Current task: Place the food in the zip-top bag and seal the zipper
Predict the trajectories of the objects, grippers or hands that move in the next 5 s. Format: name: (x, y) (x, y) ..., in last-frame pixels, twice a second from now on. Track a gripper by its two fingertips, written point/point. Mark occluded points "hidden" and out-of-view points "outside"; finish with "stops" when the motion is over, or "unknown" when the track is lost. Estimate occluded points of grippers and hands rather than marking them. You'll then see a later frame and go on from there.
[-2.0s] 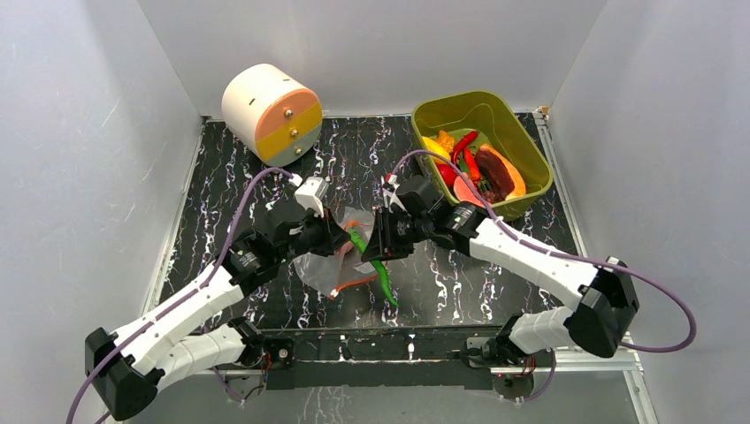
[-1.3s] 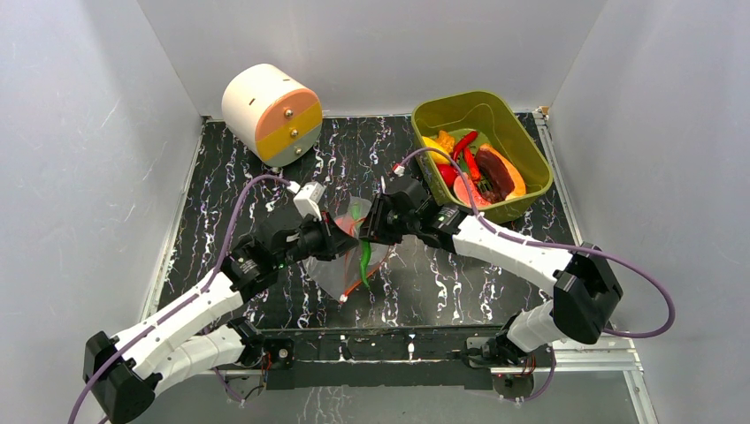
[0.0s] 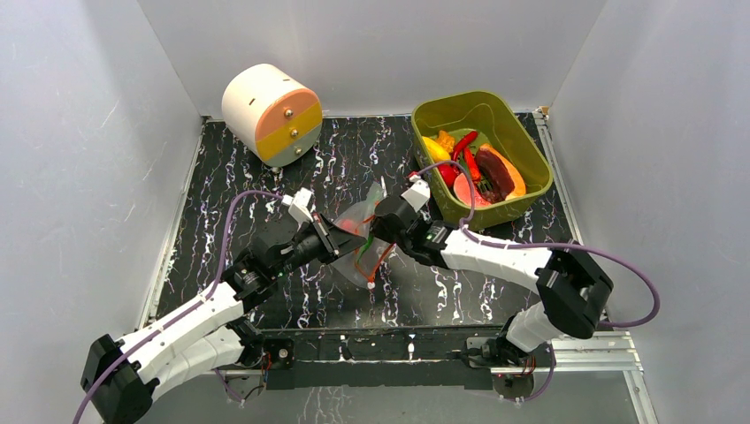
clear zip-top bag with orange zipper: (363, 238) (353, 243) (349, 247) (343, 248) (339, 249) stops
green chili pepper: (368, 235) (358, 239) (349, 254) (339, 254) stops
robot's left gripper: (365, 239)/(365, 239) (363, 239)/(363, 239) (360, 236)/(360, 236) (347, 239)/(347, 239) (340, 241)/(340, 241) stops
robot's right gripper: (369, 220)/(373, 222) (363, 222)/(380, 228) (371, 231)/(384, 232) (392, 215)/(404, 214) (442, 162)/(453, 164) (469, 148)/(478, 151) (461, 140)/(467, 144) stops

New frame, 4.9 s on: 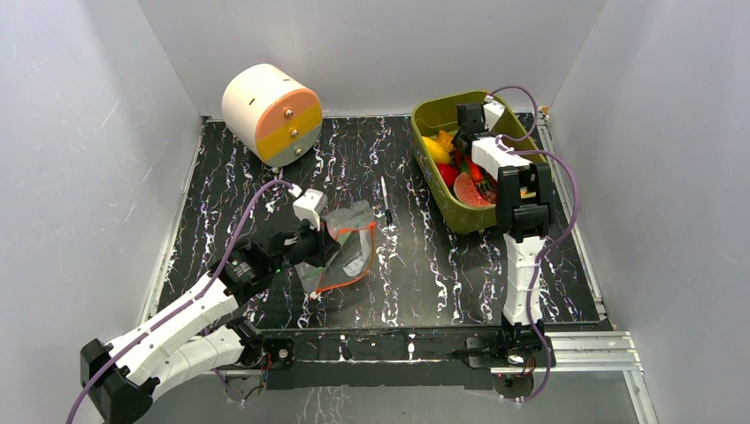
green chili pepper: (334, 251) (334, 251) (335, 251) (336, 249) (337, 244) (337, 244) (341, 245) (345, 249) (345, 255) stops
red chili pepper: (463, 146) (465, 149) (475, 150) (472, 152) (451, 181) (419, 234) (402, 264) (389, 267) (372, 245) stops
dark green cucumber: (464, 164) (467, 167) (482, 175) (484, 175) hidden (484, 175) stops
robot's left gripper: (339, 244)/(339, 244) (339, 245)/(339, 245) (342, 244)/(342, 244) (341, 234)/(341, 234) (345, 229)/(345, 229) (347, 228)/(347, 228) (351, 228)/(351, 228) (356, 235)/(356, 235) (360, 237)/(360, 237) (362, 237)/(362, 237) (364, 242)/(364, 242)
robot's right gripper: (464, 140)/(468, 143) (466, 144)/(469, 146) (479, 129)/(483, 131) (472, 143)/(476, 145) (445, 175)/(449, 176) (408, 235)/(411, 236) (389, 263)/(393, 263) (375, 253)/(378, 253) (366, 229)/(369, 231) (367, 225)/(369, 227) (364, 226)/(373, 233)

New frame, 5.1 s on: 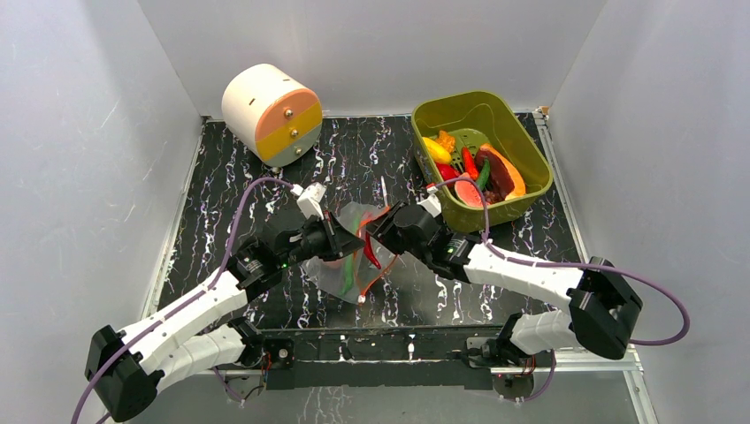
clear zip-top bag with orange zipper: (349, 252) (344, 253) (340, 252) (336, 250) stops
green chili pepper: (349, 255) (345, 258) (340, 258) (334, 258) stops
red chili pepper: (369, 242) (359, 247) (351, 249) (345, 247) stops
robot's left gripper: (364, 242)/(364, 242) (358, 242)/(358, 242) (349, 237)/(349, 237) (338, 226)/(338, 226) (335, 236)/(335, 236) (341, 240)/(341, 240) (342, 239)/(342, 239) (350, 236)/(350, 236) stops
robot's right gripper: (365, 227)/(371, 232) (366, 225)/(381, 231) (383, 244)/(398, 243) (404, 204)/(423, 202) (435, 167)/(453, 170) (471, 154)/(488, 158) (466, 160)/(482, 161) (449, 142)/(460, 141) (445, 140)/(454, 141) (442, 138)/(455, 140) (440, 135)/(455, 137)

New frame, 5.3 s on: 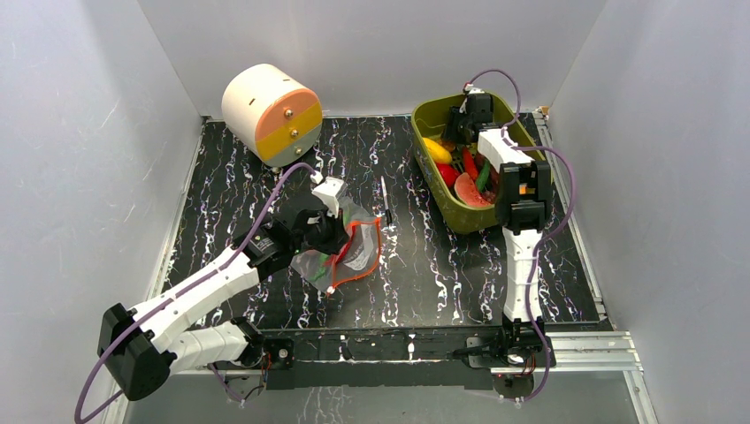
lumpy orange food piece: (448, 143) (449, 143) (459, 132) (452, 154) (422, 192) (392, 236) (374, 245) (364, 240) (356, 245) (353, 248) (350, 251)
robot's left gripper: (348, 236)/(348, 236) (348, 234)/(348, 234) (351, 231)/(351, 231) (349, 227)/(349, 227) (352, 223)/(352, 223) (354, 223)/(354, 223) (357, 223)/(357, 223) (358, 225)/(358, 225) (356, 228)/(356, 228) (351, 236)/(351, 236) (344, 240)/(344, 240)
robot's right gripper: (444, 135)/(453, 136) (450, 132)/(453, 133) (464, 119)/(467, 119) (463, 143)/(466, 144) (419, 185)/(422, 185) (386, 225)/(389, 225) (372, 234)/(375, 235) (364, 227)/(367, 227) (352, 228)/(364, 229) (363, 227)/(378, 226) (398, 179)/(417, 177)

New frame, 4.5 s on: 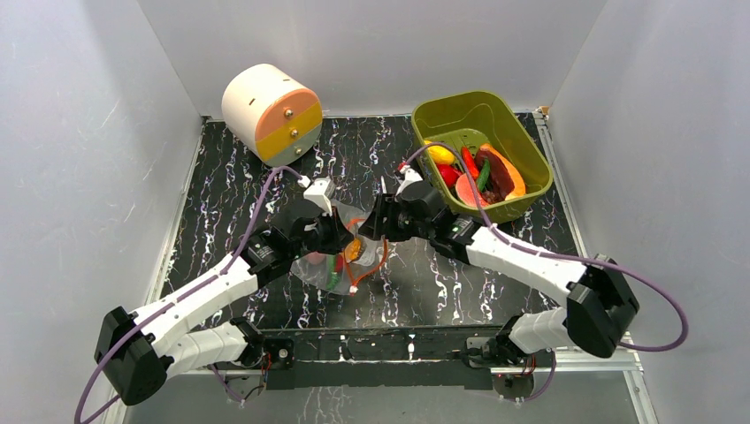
robot's right gripper: (360, 230)/(374, 230) (382, 194)/(401, 191) (452, 151)/(472, 151) (472, 147)/(490, 144) (471, 137)/(487, 132) (473, 146)/(491, 143) (479, 150)/(496, 148) (477, 154)/(496, 153) (475, 162)/(493, 164) (484, 165)/(496, 166) (488, 169)/(492, 169)

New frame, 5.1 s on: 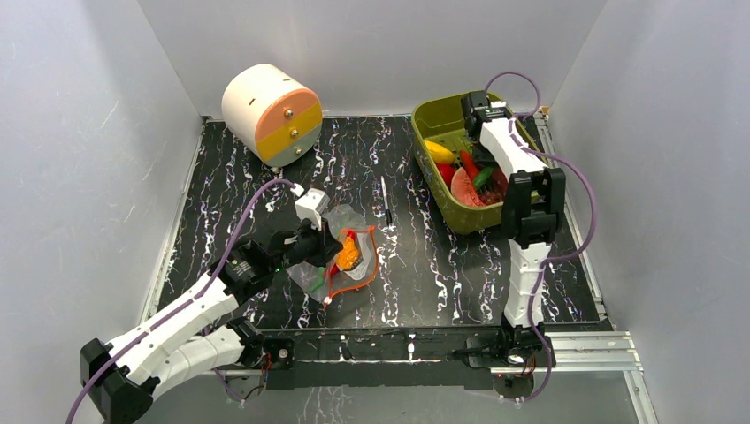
clear zip-top bag with orange zipper: (335, 254) (335, 252) (340, 249) (345, 246) (348, 241) (350, 244) (348, 249) (343, 251) (343, 255) (345, 259) (345, 261)
green chili pepper: (327, 261) (330, 258) (338, 249) (345, 243) (352, 241) (352, 245) (350, 252) (343, 256) (341, 260) (342, 265) (341, 268)
red chili pepper: (339, 255) (342, 254) (347, 251) (354, 248) (360, 245) (361, 248) (360, 251) (356, 252) (355, 257) (353, 263) (351, 264)
lumpy orange food piece: (347, 253) (349, 251) (354, 246) (359, 243) (366, 240) (368, 242) (368, 246) (362, 247) (359, 252) stops
dark green cucumber: (484, 175) (481, 170) (484, 159) (464, 166) (405, 200) (370, 234) (366, 260) (375, 281) (369, 282) (359, 273) (360, 270)
robot's left gripper: (342, 245)/(342, 245) (342, 240)/(342, 240) (341, 231)/(341, 231) (343, 221)/(343, 221) (347, 216)/(347, 216) (349, 216)/(349, 216) (347, 233)/(347, 233) (353, 234)/(353, 234) (356, 243)/(356, 243) stops
robot's right gripper: (493, 164)/(496, 164) (496, 149)/(500, 149) (509, 130)/(513, 131) (477, 124)/(481, 124) (396, 162)/(400, 161) (354, 198)/(358, 197) (362, 240)/(365, 239) (372, 257)/(375, 256) (360, 249)/(364, 250) (357, 238)/(363, 240) (362, 243)/(370, 244)

